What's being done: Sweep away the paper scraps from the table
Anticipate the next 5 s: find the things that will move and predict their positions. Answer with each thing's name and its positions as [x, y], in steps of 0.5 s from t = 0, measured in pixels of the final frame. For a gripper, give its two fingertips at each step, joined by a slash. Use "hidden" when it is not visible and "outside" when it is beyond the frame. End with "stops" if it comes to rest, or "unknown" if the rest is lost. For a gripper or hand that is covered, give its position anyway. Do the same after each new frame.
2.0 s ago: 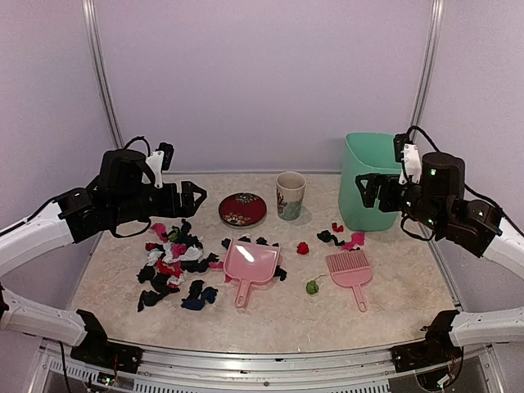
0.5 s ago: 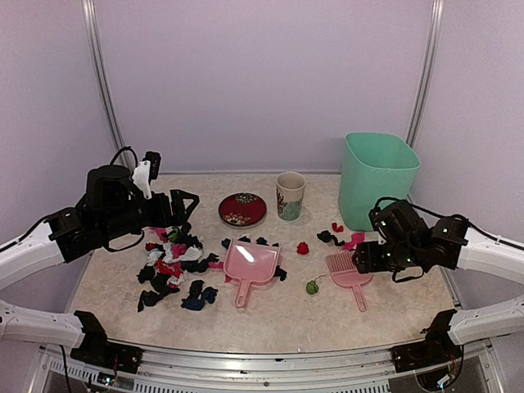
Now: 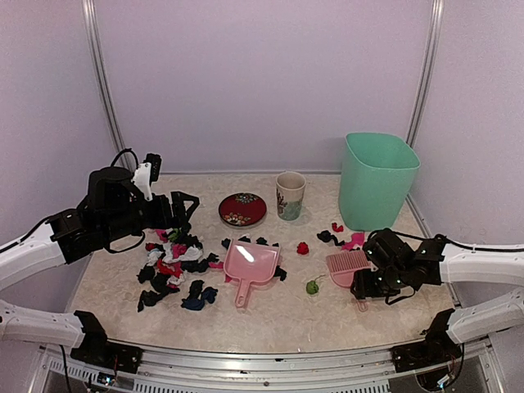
pink hand brush: [350, 273] [350, 273] [350, 273] [350, 273] [350, 274] [347, 260] [326, 244] [291, 244] [265, 247] [263, 248] [263, 240]
robot's left gripper: [169, 202]/[198, 201] [170, 203]/[199, 202] [170, 203]/[199, 202] [170, 203]/[199, 202] [171, 204]/[200, 204] [171, 204]/[200, 204] [187, 200]/[214, 199] [216, 213]/[236, 211] [243, 241]/[260, 239] [250, 245]/[265, 241] [254, 246]/[262, 244]
robot's right gripper: [351, 289]/[371, 288] [350, 291]/[366, 291] [350, 289]/[363, 289] [351, 290]/[363, 289] [352, 291]/[359, 289] [355, 282]/[361, 281] [339, 255]/[344, 253] [312, 265]/[315, 258] [294, 259]/[295, 251] [292, 258]/[293, 250] [292, 254]/[293, 246]

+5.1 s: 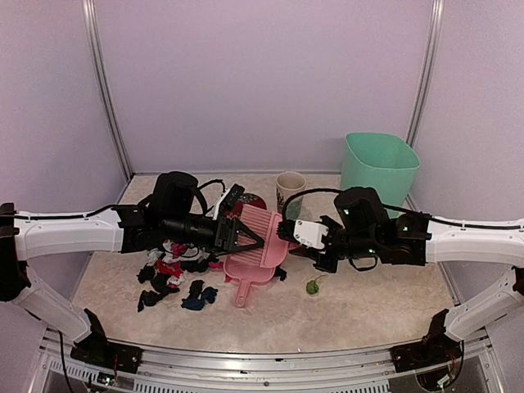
pink hand brush: [263, 238] [262, 240] [261, 243] [258, 241] [250, 232] [243, 214] [240, 202] stops
robot's left gripper: [255, 246]/[263, 244] [258, 248]/[263, 246] [258, 245]/[261, 243] [259, 242]/[259, 242] [241, 235]/[241, 235] [235, 215]/[235, 215] [231, 204]/[231, 204] stops
robot's right gripper: [291, 251]/[292, 244] [289, 253]/[291, 245] [289, 255]/[291, 247] [290, 260]/[294, 240] [305, 247]/[316, 220] [299, 230]/[305, 218] [301, 194]/[297, 188] [289, 192]/[286, 191] [286, 188]/[284, 187] [282, 192]/[280, 192] [282, 192]/[280, 192]

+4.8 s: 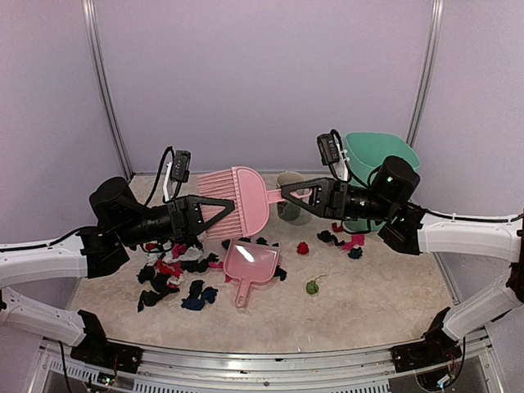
pink hand brush: [241, 202] [241, 202] [241, 203] [240, 205] [238, 207] [238, 207] [241, 206] [284, 192] [309, 205] [320, 204] [325, 205]
robot's left gripper: [232, 205]/[232, 205] [232, 205]/[232, 205] [233, 205]/[233, 205] [230, 207]/[230, 207] [230, 210]/[230, 210] [230, 210]/[230, 210] [230, 208]/[232, 212] [220, 219]/[235, 218] [227, 269]/[258, 273] [230, 283]/[262, 290] [230, 289]/[257, 296]
robot's right gripper: [282, 192]/[280, 192] [282, 193]/[280, 192] [281, 193]/[280, 193] [280, 196]/[279, 196] [280, 198]/[279, 198] [279, 202]/[278, 202] [280, 201]/[280, 201] [318, 189]/[319, 189] [335, 203]/[336, 203] [344, 203]/[346, 202] [348, 205]/[350, 204]

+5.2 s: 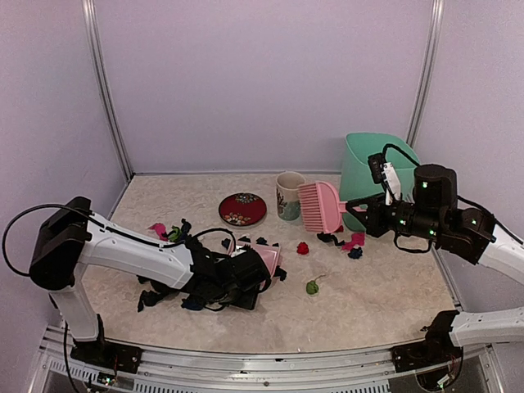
pink hand brush: [325, 206] [324, 208] [321, 207] [297, 202] [253, 204] [198, 218] [165, 227] [162, 233] [181, 239] [215, 242] [234, 239]
pink dustpan: [250, 267] [253, 266] [250, 246] [203, 199] [150, 161] [129, 158] [125, 160] [125, 155] [127, 156] [130, 155] [131, 151]
pile of multicoloured paper scraps: [173, 260] [173, 260] [173, 260] [173, 260] [173, 260] [173, 260] [173, 260] [174, 260] [184, 262] [205, 264] [219, 265]
robot's left gripper: [232, 290]/[254, 295] [239, 292]/[250, 295] [237, 283]/[245, 285] [199, 228]/[207, 228] [143, 195]/[151, 193] [124, 195]/[131, 193] [121, 198]/[129, 197] [120, 196]/[127, 194] [121, 195]/[129, 193] [124, 193]/[131, 192] [127, 188]/[134, 187]
robot's right gripper: [348, 205]/[350, 204] [347, 206]/[349, 205] [346, 206]/[348, 205] [326, 193]/[328, 193] [269, 199]/[270, 199] [213, 216]/[215, 217] [178, 225]/[180, 226] [180, 231]/[181, 232] [197, 236]/[198, 237] [237, 239]/[239, 240] [252, 230]/[254, 231]

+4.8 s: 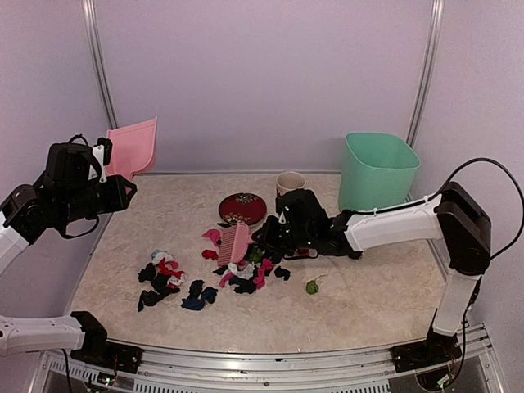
pink hand brush: [237, 243] [216, 246] [187, 258] [158, 269] [190, 264] [220, 251] [199, 251] [224, 261] [249, 270] [244, 230] [214, 215]
pink dustpan: [132, 152] [128, 149] [122, 145] [116, 142] [117, 143] [123, 143] [127, 143] [131, 146] [136, 149] stops
pile of multicoloured paper scraps: [219, 265] [219, 265] [219, 265] [219, 265] [229, 265] [240, 265] [242, 265] [246, 262] [250, 260] stops
navy paper scrap: [199, 299] [199, 299] [199, 299] [199, 299] [204, 301] [216, 305] [221, 303] [237, 299] [253, 295] [259, 293] [259, 293]
light blue paper scrap: [158, 255] hidden hidden hidden hidden [196, 252] hidden hidden [199, 258] stops
robot's left gripper: [126, 190]/[134, 188] [123, 178]/[131, 176] [114, 175]/[122, 174] [111, 182]/[118, 181] [112, 185]/[119, 183] [118, 183]/[125, 182] [119, 181]/[127, 180] [119, 182]/[126, 181] [128, 187]/[135, 185] [136, 190]/[143, 189] [133, 189]/[140, 188]
robot's right gripper: [254, 237]/[256, 238] [214, 221]/[215, 222] [169, 237]/[170, 237] [173, 259]/[174, 260] [209, 254]/[211, 255] [248, 236]/[250, 236] [198, 248]/[200, 248] [206, 281]/[208, 280] [263, 268]/[264, 267] [267, 221]/[269, 221] [229, 204]/[231, 205]

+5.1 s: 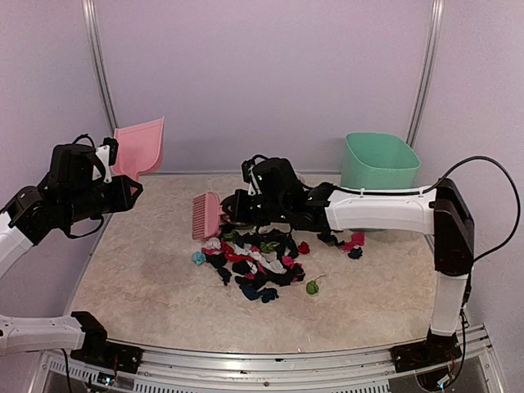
pink hand brush: [210, 214] [208, 234] [230, 237] [276, 244] [300, 223] [223, 223] [189, 257] [222, 273] [262, 263] [259, 237] [201, 241]
pink dustpan: [138, 151] [135, 156] [133, 154] [135, 155] [142, 153] [142, 152] [135, 151] [138, 153] [149, 161] [153, 164] [145, 160]
pile of multicoloured paper scraps: [253, 260] [255, 262] [261, 264] [280, 268] [289, 266] [290, 266] [290, 266] [290, 266] [293, 267] stops
navy paper scrap: [259, 293] [259, 293] [259, 293] [260, 296] [260, 297] [260, 297] [260, 297] [260, 297] [271, 303] [277, 305] [277, 305]
robot's left gripper: [132, 189]/[140, 188] [129, 193]/[137, 192] [127, 193]/[134, 192] [129, 193]/[136, 192] [136, 191]/[143, 190] [137, 189]/[144, 188] [130, 189]/[137, 188] [132, 191]/[139, 190] [144, 197]/[151, 196] [147, 200]/[154, 199] [139, 198]/[146, 197]
robot's right gripper: [226, 207]/[228, 207] [223, 227]/[224, 228] [246, 231]/[247, 232] [292, 239]/[293, 241] [321, 222]/[323, 223] [244, 213]/[246, 214] [205, 241]/[207, 241] [240, 260]/[241, 261] [293, 259]/[295, 260] [278, 222]/[280, 222] [218, 229]/[220, 229]

